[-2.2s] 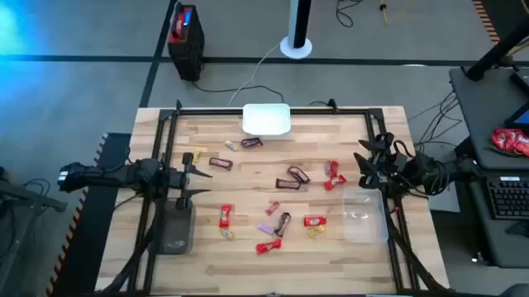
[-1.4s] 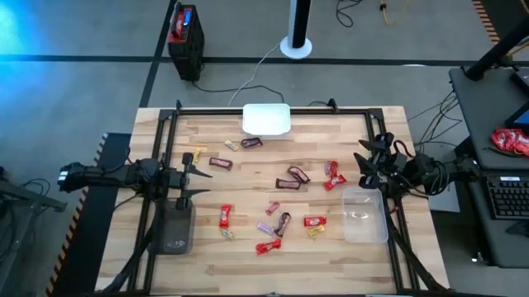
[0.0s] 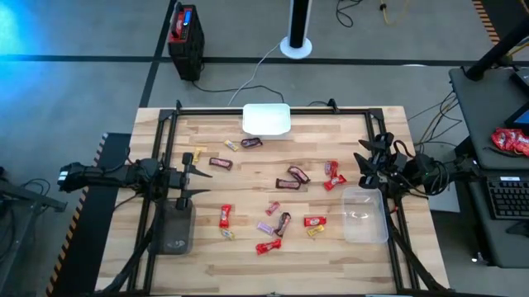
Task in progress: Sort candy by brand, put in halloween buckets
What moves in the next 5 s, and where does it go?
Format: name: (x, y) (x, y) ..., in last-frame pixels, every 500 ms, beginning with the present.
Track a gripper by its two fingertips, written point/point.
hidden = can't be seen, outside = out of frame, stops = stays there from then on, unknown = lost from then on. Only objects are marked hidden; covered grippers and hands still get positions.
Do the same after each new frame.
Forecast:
robot's left gripper: (212, 178)/(211, 190) (206, 171)/(204, 183) (187, 158)/(179, 168) (215, 167)/(211, 172) (216, 163)/(219, 173) (223, 155)/(223, 164) (223, 155)/(223, 164) (221, 150)/(221, 160) (224, 154)/(224, 165) (222, 154)/(222, 169) (221, 164)/(221, 171)
robot's right gripper: (349, 155)/(354, 144) (348, 155)/(349, 146) (336, 149)/(342, 141) (334, 149)/(341, 142) (334, 150)/(341, 143) (334, 152)/(340, 146) stops

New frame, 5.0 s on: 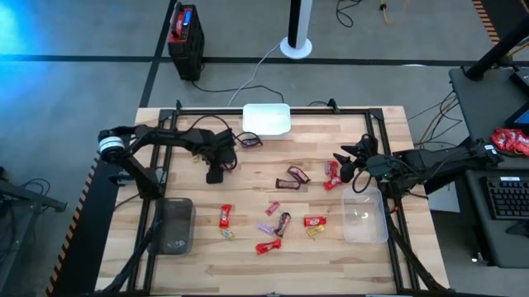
brown chocolate bar: (222, 164) (220, 165) (212, 183) hidden hidden hidden hidden hidden (175, 218) stops
robot's left gripper: (221, 164)/(221, 171) (223, 163)/(223, 165) (202, 198)/(202, 199) (173, 215)/(173, 217) (175, 211)/(176, 220) (213, 209)/(211, 219) (217, 194)/(216, 204) (210, 176)/(212, 186) stops
robot's right gripper: (333, 154)/(340, 148) (333, 154)/(340, 148) (333, 156)/(339, 149) (333, 155)/(339, 149) (331, 159)/(336, 153) (313, 170)/(318, 164) (311, 186)/(316, 177) (302, 210)/(304, 199) (315, 214)/(317, 204) (311, 225)/(311, 215) (308, 228)/(309, 218)

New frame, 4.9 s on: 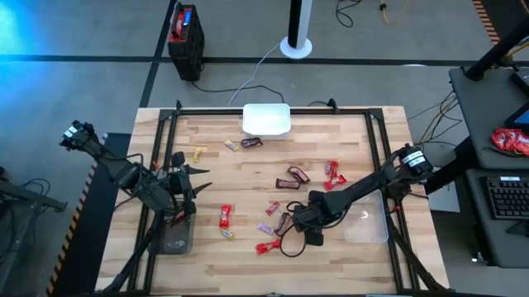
robot's left gripper: (210, 172)/(212, 182) (212, 174)/(214, 184) (213, 174)/(215, 184) (213, 174)/(215, 184) (213, 175)/(216, 185) (214, 175)/(216, 185) (215, 178)/(216, 188) (236, 191)/(237, 201) (262, 195)/(265, 207) (273, 204)/(276, 216) (272, 202)/(274, 211)
robot's right gripper: (308, 229)/(309, 218) (306, 225)/(306, 220) (304, 220)/(304, 215) (308, 213)/(310, 208) (361, 208)/(366, 206) (363, 207)/(371, 203) (328, 202)/(335, 195) (314, 196)/(319, 188) (313, 190)/(318, 182) stops

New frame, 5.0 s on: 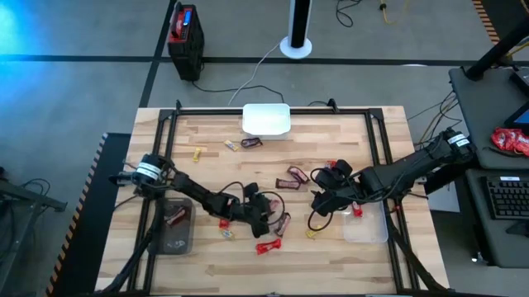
small pink candy: (272, 207) (266, 180) (260, 153) (255, 126) (258, 126) (261, 130) stops
robot's left gripper: (272, 202)/(274, 211) (272, 207)/(273, 209) (265, 173)/(265, 175) (255, 126)/(255, 128) (261, 114)/(262, 117) (256, 114)/(257, 121) (229, 133)/(229, 140) (224, 159)/(224, 165) (234, 177)/(233, 183) stops
robot's right gripper: (312, 191)/(319, 179) (311, 192)/(319, 179) (310, 191)/(318, 178) (308, 184)/(316, 171) (306, 178)/(316, 166) (305, 178)/(315, 166) (306, 176)/(316, 165) (305, 181)/(315, 169) (311, 215)/(314, 203) (318, 233)/(318, 220) (317, 235)/(316, 223)

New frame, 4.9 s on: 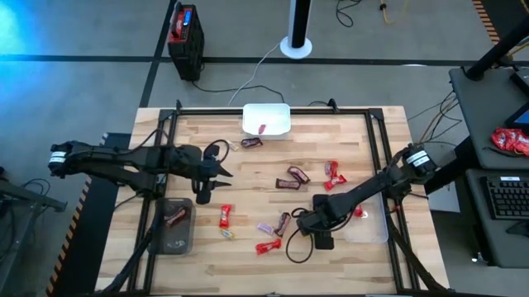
small yellow candy: hidden hidden hidden hidden hidden (281, 117) (282, 131) stops
robot's left gripper: (233, 177)/(231, 184) (234, 179)/(233, 186) (233, 181)/(232, 187) (234, 179)/(233, 186) (233, 152)/(233, 158) (232, 145)/(232, 151) (230, 147)/(231, 154) (229, 142)/(230, 149) (229, 140)/(229, 149) (231, 139)/(231, 148) (231, 145)/(231, 150)
robot's right gripper: (317, 235)/(317, 222) (315, 234)/(314, 228) (310, 228)/(310, 228) (277, 188)/(277, 188) (273, 120)/(273, 120) (281, 114)/(282, 113) (283, 115)/(286, 110) (296, 127)/(298, 121) (296, 130)/(299, 122) stops

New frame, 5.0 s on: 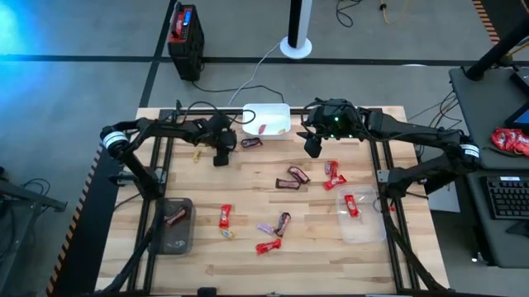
small yellow and silver candy: hidden hidden (246, 126) (259, 116) hidden hidden hidden hidden hidden hidden hidden
brown chocolate bar: (288, 184) (288, 184) (288, 184) (288, 184) (288, 184) (288, 184) (288, 184) (288, 184) (287, 184) (281, 185) (265, 188)
robot's left gripper: (231, 145)/(231, 150) (229, 155)/(229, 155) (247, 127)/(247, 127) (258, 118)/(258, 118) (257, 116)/(258, 124) (248, 146)/(248, 155) (236, 170)/(237, 179) (236, 178)/(237, 187) (236, 179)/(237, 189) (240, 189)/(240, 198) (245, 184)/(246, 195)
robot's right gripper: (298, 132)/(301, 124) (298, 133)/(301, 125) (297, 145)/(299, 137) (296, 147)/(299, 139) (297, 149)/(299, 141) (291, 171)/(292, 162) (288, 184)/(288, 174) (288, 190)/(289, 176) (286, 189)/(286, 183) (279, 191)/(279, 190) (264, 190)/(264, 188)

